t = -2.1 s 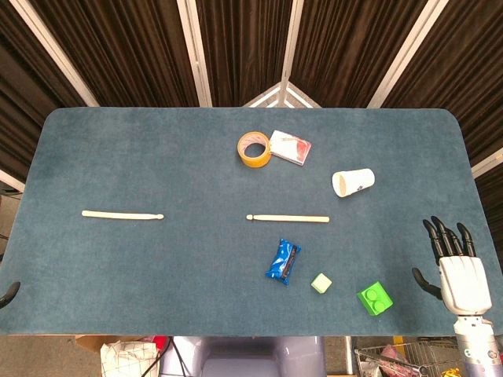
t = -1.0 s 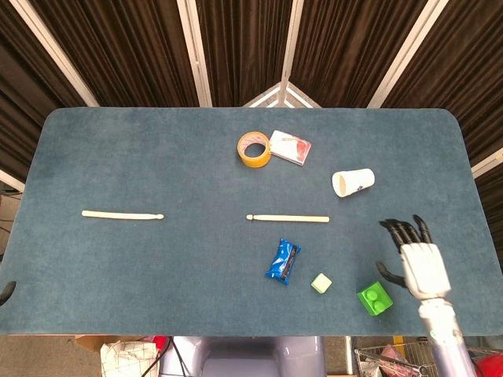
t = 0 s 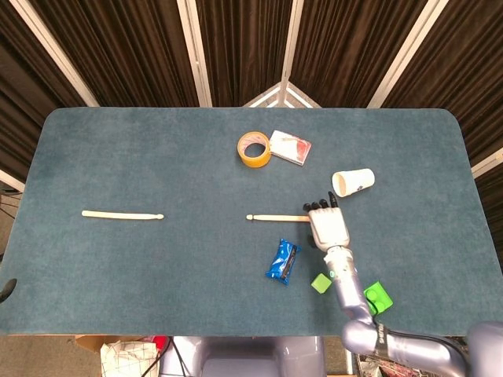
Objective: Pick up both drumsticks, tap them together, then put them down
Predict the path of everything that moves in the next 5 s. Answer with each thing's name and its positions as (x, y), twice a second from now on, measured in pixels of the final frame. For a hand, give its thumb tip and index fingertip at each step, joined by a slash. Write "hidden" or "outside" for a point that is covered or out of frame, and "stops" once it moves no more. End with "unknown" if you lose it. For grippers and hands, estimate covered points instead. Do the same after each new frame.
wooden drumstick: (288, 218) (288, 218) (288, 218) (288, 219) (287, 222) (287, 223) (286, 223) (282, 219) (288, 211) (306, 201) (324, 182)
left robot hand: (14, 280)/(0, 232) (11, 280)/(0, 231) (10, 280)/(0, 232) (11, 280)/(0, 232) (12, 280)/(0, 232) (11, 280)/(0, 232) (12, 280)/(0, 231) (8, 277)/(0, 229) (5, 266)/(0, 219) (3, 250)/(0, 203) outside
right robot hand: (310, 237)/(304, 207) (303, 230)/(297, 206) (300, 226)/(294, 205) (300, 225)/(296, 209) (299, 226)/(295, 213) (300, 227)/(297, 216) (297, 228)/(294, 218) (293, 225)/(291, 217) (301, 218)/(301, 210) (319, 209)/(321, 200) (336, 193)/(339, 183)

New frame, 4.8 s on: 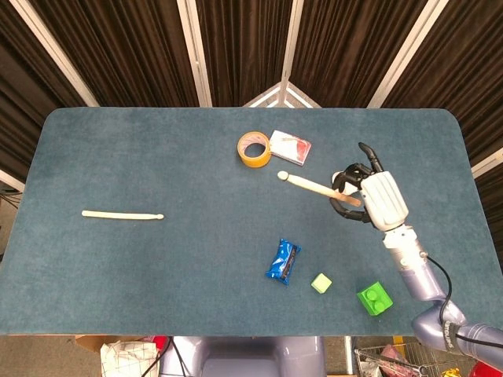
wooden drumstick: (319, 188) (331, 175) (337, 174) (343, 171) (353, 168) (360, 164) (364, 162) (367, 162) (370, 162) (372, 161) (374, 160)
left robot hand: outside (33, 215)/(33, 177) (77, 219)/(82, 187) (99, 225)/(103, 197) (113, 229)/(116, 207) (115, 229)/(116, 215) (111, 227)/(112, 220) stops
right robot hand: (332, 200)/(334, 189) (342, 187)/(345, 176) (348, 186)/(351, 174) (355, 185)/(359, 173) (364, 182)/(368, 171) (371, 179)/(375, 168) (375, 176)/(378, 167) (376, 177)/(380, 167) (380, 176)/(384, 166) stops

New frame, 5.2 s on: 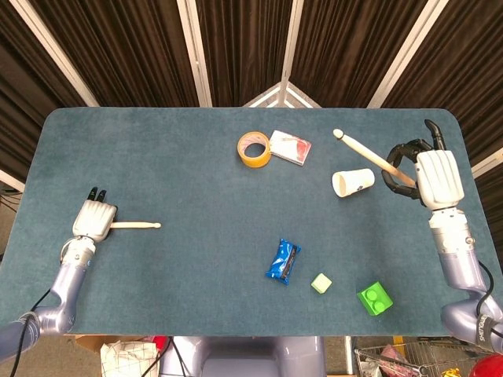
wooden drumstick: (375, 159) (377, 160) (379, 157) (379, 158) (376, 154) (359, 154) (310, 167) (276, 170) (261, 175) (258, 182) (254, 189)
wooden drumstick: (120, 225) (119, 225) (119, 224) (121, 214) (124, 207) (116, 194) (142, 198) (176, 209) (187, 208) (206, 208) (218, 207)
left robot hand: (110, 229)/(112, 221) (112, 228)/(115, 221) (109, 227)/(112, 220) (113, 217)/(113, 210) (116, 207)/(115, 198) (107, 194)/(104, 185) (136, 200)/(132, 193) (171, 212)/(167, 204) (183, 211)/(178, 205) (202, 211)/(196, 205) (213, 212)/(208, 205)
right robot hand: (384, 172)/(387, 163) (387, 173)/(391, 163) (387, 170)/(391, 161) (387, 172)/(391, 163) (385, 169)/(390, 159) (372, 167)/(376, 157) (329, 180)/(331, 168) (295, 185)/(297, 174) (281, 189)/(283, 178) (279, 194)/(280, 183) (275, 201)/(276, 190)

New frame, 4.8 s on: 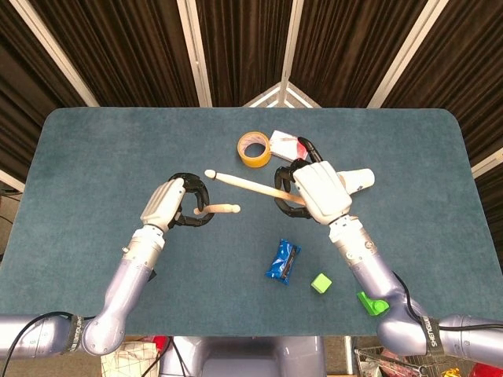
wooden drumstick: (255, 187) (251, 193) (249, 197) (248, 199) (248, 201) (253, 195) (289, 186) (318, 186) (325, 190) (328, 191) (331, 189)
wooden drumstick: (217, 209) (220, 205) (228, 206) (233, 207) (235, 208) (234, 208) (186, 207) (127, 213) (98, 223) (104, 225) (112, 219)
left robot hand: (212, 213)/(207, 206) (215, 210)/(209, 203) (223, 212)/(218, 205) (228, 214)/(222, 206) (231, 214)/(225, 207) (229, 214)/(222, 206) (179, 213)/(174, 204) (118, 219)/(114, 210) (89, 229)/(86, 221) (93, 232)/(90, 224) (100, 227)/(96, 209)
right robot hand: (277, 199)/(277, 188) (273, 204)/(273, 193) (272, 207)/(272, 196) (272, 209)/(272, 198) (271, 210)/(271, 200) (275, 206)/(276, 196) (308, 198)/(309, 188) (334, 198)/(336, 188) (339, 202)/(342, 193) (342, 203)/(345, 194) (346, 203)/(349, 193)

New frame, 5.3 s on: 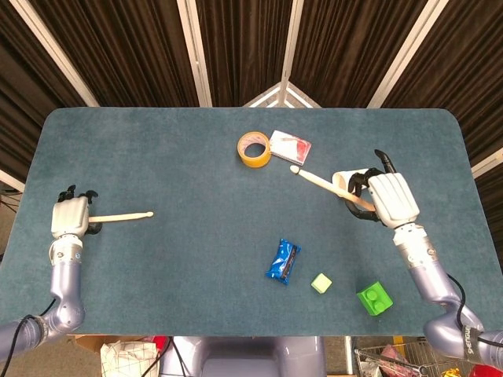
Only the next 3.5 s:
wooden drumstick: (332, 188) (317, 203) (299, 223) (297, 219) (301, 220) (306, 226) stops
left robot hand: (101, 225)/(97, 196) (86, 201)/(79, 164) (83, 203)/(77, 164) (78, 204)/(70, 164) (76, 205)/(69, 164) (75, 206)/(67, 164) (66, 242)/(63, 194) (59, 274)/(49, 224)
right robot hand: (347, 202)/(350, 192) (336, 212)/(336, 202) (315, 229)/(313, 219) (312, 225)/(306, 211) (316, 220)/(307, 201) (324, 217)/(313, 190) (354, 217)/(356, 178) (399, 257)/(407, 209)

